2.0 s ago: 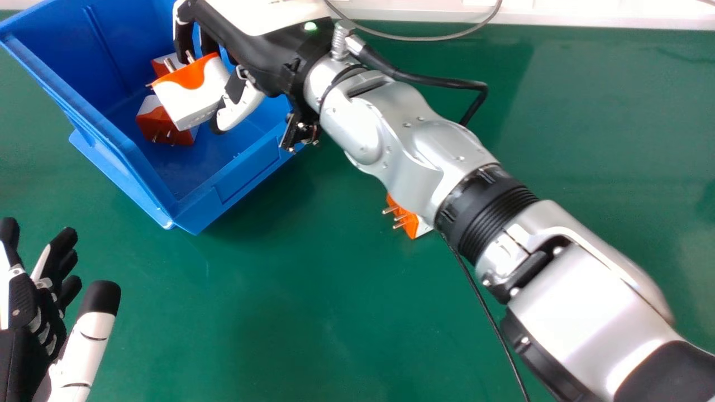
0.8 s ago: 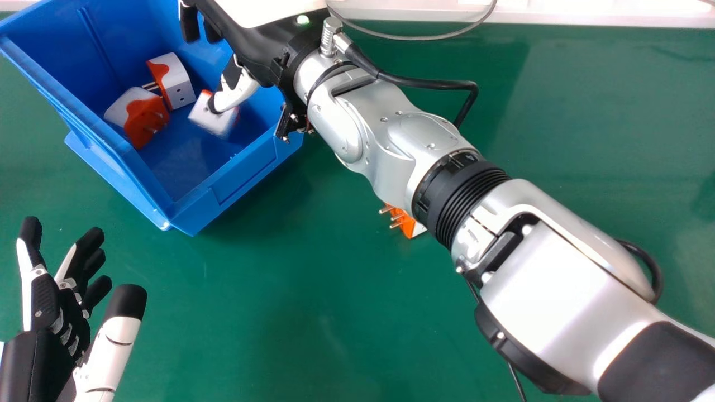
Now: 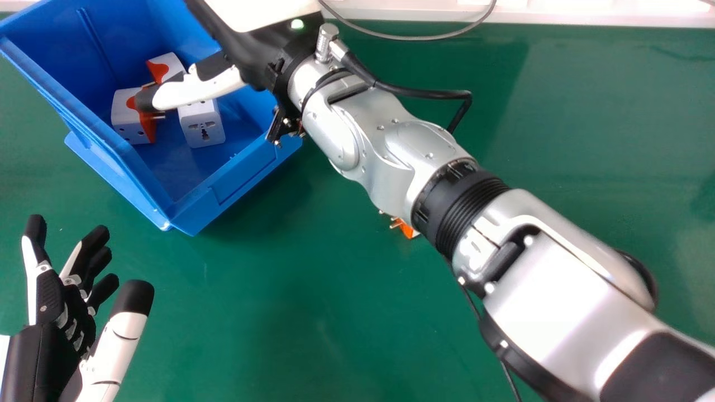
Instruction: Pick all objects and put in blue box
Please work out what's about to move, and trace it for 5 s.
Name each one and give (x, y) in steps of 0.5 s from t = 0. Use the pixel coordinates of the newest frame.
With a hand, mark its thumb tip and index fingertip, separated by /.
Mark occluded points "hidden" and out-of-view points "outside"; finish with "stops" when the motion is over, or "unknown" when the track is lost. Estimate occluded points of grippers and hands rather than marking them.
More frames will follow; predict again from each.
left robot hand: (139, 286)/(37, 219) (138, 280)/(38, 214) (137, 274)/(39, 209) (137, 270)/(40, 206) (138, 271)/(40, 206) (139, 271)/(40, 206) (139, 272)/(40, 206) (138, 274)/(38, 207) stops
right robot hand: (139, 102)/(168, 0) (223, 143)/(263, 29) (307, 184)/(359, 58) (359, 212)/(417, 85) (363, 221)/(419, 108) (367, 230)/(421, 130) (370, 235)/(421, 145) (369, 235)/(418, 148) (369, 235)/(415, 151) (374, 214)/(411, 156) (369, 231)/(392, 181)

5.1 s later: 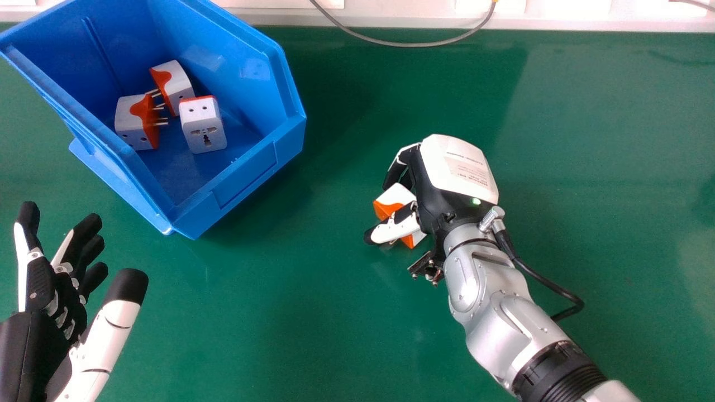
white and orange plug adapter: (202, 122) (202, 122) (202, 122) (202, 122) (202, 122) (202, 122) (202, 122) (202, 122) (180, 117) (172, 119) (172, 119)
white and orange plug adapter: (402, 216) (400, 216) (380, 209) (328, 174) (273, 124) (226, 76) (236, 82) (232, 70) (230, 133) (219, 147) (219, 147)
left robot hand: (133, 274)/(30, 207) (133, 273)/(31, 207) (133, 270)/(33, 205) (135, 266)/(34, 202) (141, 268)/(38, 203) (149, 275)/(42, 209) (179, 283)/(60, 205) (181, 275)/(73, 203) (191, 270)/(81, 203) (192, 269)/(81, 203) (187, 267)/(74, 201)
right robot hand: (368, 237)/(388, 186) (365, 239)/(385, 183) (343, 236)/(363, 172) (289, 206)/(307, 132) (235, 159)/(249, 85) (191, 112)/(198, 44) (216, 105)/(221, 44) (210, 92)/(221, 26) (191, 88)/(211, 31) (148, 74)/(199, 0) (116, 83)/(162, 0)

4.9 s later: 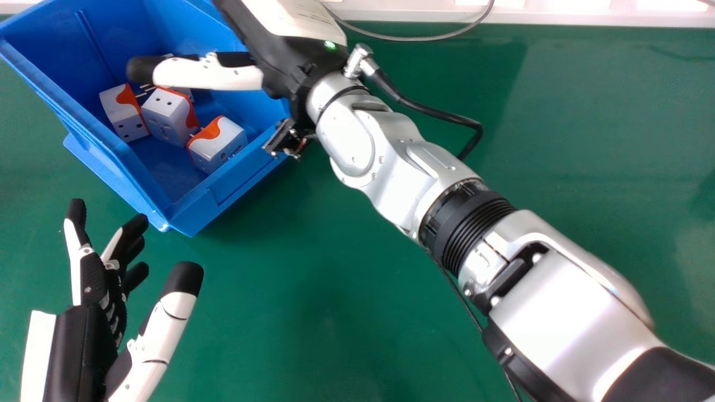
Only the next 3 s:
left robot hand: (189, 268)/(77, 203) (177, 264)/(66, 198) (169, 263)/(61, 200) (166, 269)/(58, 205) (157, 279)/(51, 212) (139, 279)/(45, 213) (128, 279)/(41, 213)
right robot hand: (131, 69)/(175, 0) (118, 150)/(157, 11) (222, 230)/(248, 57) (354, 236)/(397, 95) (450, 193)/(498, 94) (511, 183)/(532, 113) (547, 178)/(553, 124)

